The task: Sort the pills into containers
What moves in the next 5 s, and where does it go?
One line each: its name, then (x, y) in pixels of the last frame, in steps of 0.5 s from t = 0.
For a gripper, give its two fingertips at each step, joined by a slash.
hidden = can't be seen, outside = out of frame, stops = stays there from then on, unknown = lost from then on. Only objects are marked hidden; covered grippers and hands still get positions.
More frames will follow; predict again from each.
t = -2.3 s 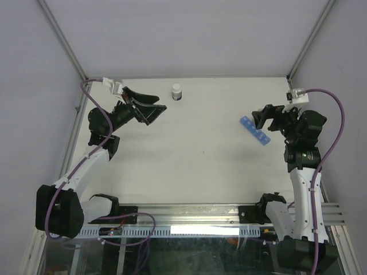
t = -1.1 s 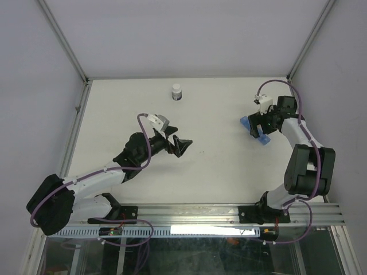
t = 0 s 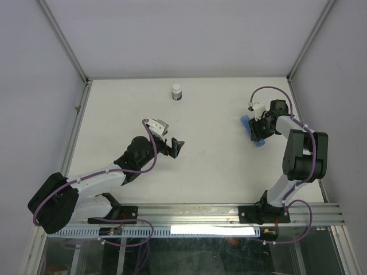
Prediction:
blue pill organizer: (253, 131) (228, 150) (216, 163) (214, 167) stops
robot's left gripper: (167, 131)/(184, 141) (170, 138)/(185, 148) (176, 156)/(184, 171) (190, 161)/(194, 183) (192, 157)/(198, 176) (198, 160)/(201, 174) (200, 165)/(202, 173) (200, 165)/(202, 175) (196, 163)/(200, 181) (190, 162)/(194, 175) (199, 160)/(199, 160)
robot's right gripper: (252, 139)/(258, 136) (232, 153)/(235, 147) (222, 171)/(221, 163) (220, 174)/(217, 156) (217, 175)/(213, 157) (214, 172)/(212, 155) (212, 174)/(210, 159) (210, 174)/(208, 162) stops

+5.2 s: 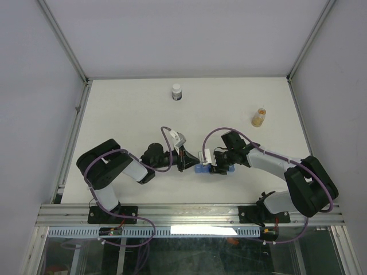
robot's left gripper: (200, 161)/(200, 161) (201, 167)/(201, 167) (204, 162)/(205, 162) (204, 176)/(204, 176) (204, 167)/(204, 167) (200, 168)/(200, 168) (200, 169)/(200, 169) (193, 162)/(199, 176) (197, 158)/(202, 178) (202, 158)/(206, 173) (204, 163)/(206, 173)

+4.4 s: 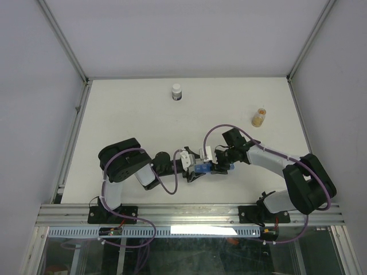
robot's left gripper: (202, 157)/(206, 173) (203, 162)/(206, 174) (205, 166)/(206, 173) (206, 166)/(207, 173) (206, 165)/(207, 173) (206, 165)/(207, 173) (206, 166)/(207, 174) (206, 158)/(210, 176) (196, 143)/(203, 158) (180, 123)/(191, 134) (173, 99)/(188, 104)
robot's right gripper: (211, 173)/(209, 163) (211, 172)/(209, 164) (211, 172)/(210, 165) (212, 172)/(211, 161) (212, 167)/(213, 156) (211, 160)/(213, 152) (213, 157)/(216, 150) (217, 150)/(221, 141) (224, 144)/(229, 134) (230, 128)/(237, 117) (235, 131)/(242, 122)

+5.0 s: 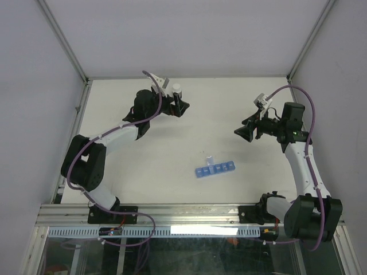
white pill bottle with dark blue label: (177, 92) (177, 92) (177, 92) (177, 92) (183, 101) (196, 127) (208, 143) (216, 144) (221, 144) stops
robot's left gripper: (173, 99)/(188, 104) (165, 93)/(181, 93) (168, 82)/(184, 84) (173, 90)/(182, 91) (178, 96)/(185, 96) (195, 129)/(199, 131) (208, 138)/(213, 140) (216, 141)/(221, 141) (219, 141)/(224, 141) stops
robot's right gripper: (235, 130)/(242, 122) (237, 130)/(244, 121) (237, 130)/(245, 121) (237, 130)/(245, 121) (232, 137)/(238, 125) (229, 156)/(231, 134) (220, 161)/(221, 138) (215, 155)/(218, 137) (215, 152)/(216, 140) stops

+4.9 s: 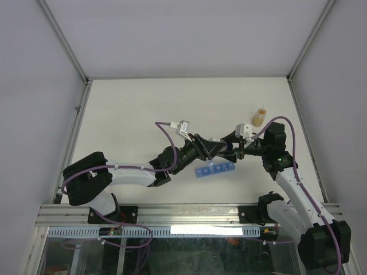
white pill bottle with dark blue label: (221, 146) (223, 145) (223, 146) (224, 147) (224, 149) (224, 152) stops
robot's left gripper: (219, 142)/(224, 142) (221, 141)/(227, 141) (220, 142)/(229, 142) (202, 137)/(212, 143) (198, 139)/(207, 164) (205, 136)/(208, 159) (214, 141)/(215, 159) (216, 143)/(216, 159) (219, 146)/(219, 158) (218, 148)/(220, 155) (215, 150)/(223, 152)
robot's right gripper: (215, 153)/(217, 141) (215, 154)/(217, 138) (215, 152)/(217, 140) (218, 153)/(219, 141) (219, 157)/(219, 145) (219, 159)/(218, 148) stops

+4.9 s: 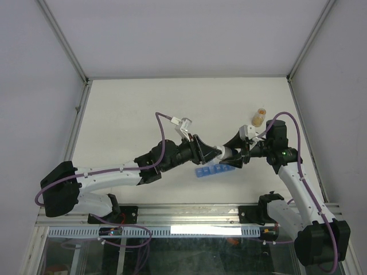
robot's left gripper: (217, 150)/(221, 151) (204, 155)/(214, 163) (199, 147)/(205, 171) (206, 137)/(209, 162) (211, 135)/(213, 160) (216, 138)/(216, 157) (218, 142)/(217, 157) (219, 147)/(218, 155) (219, 149)/(221, 155) (217, 148)/(222, 151) (206, 147)/(216, 162)

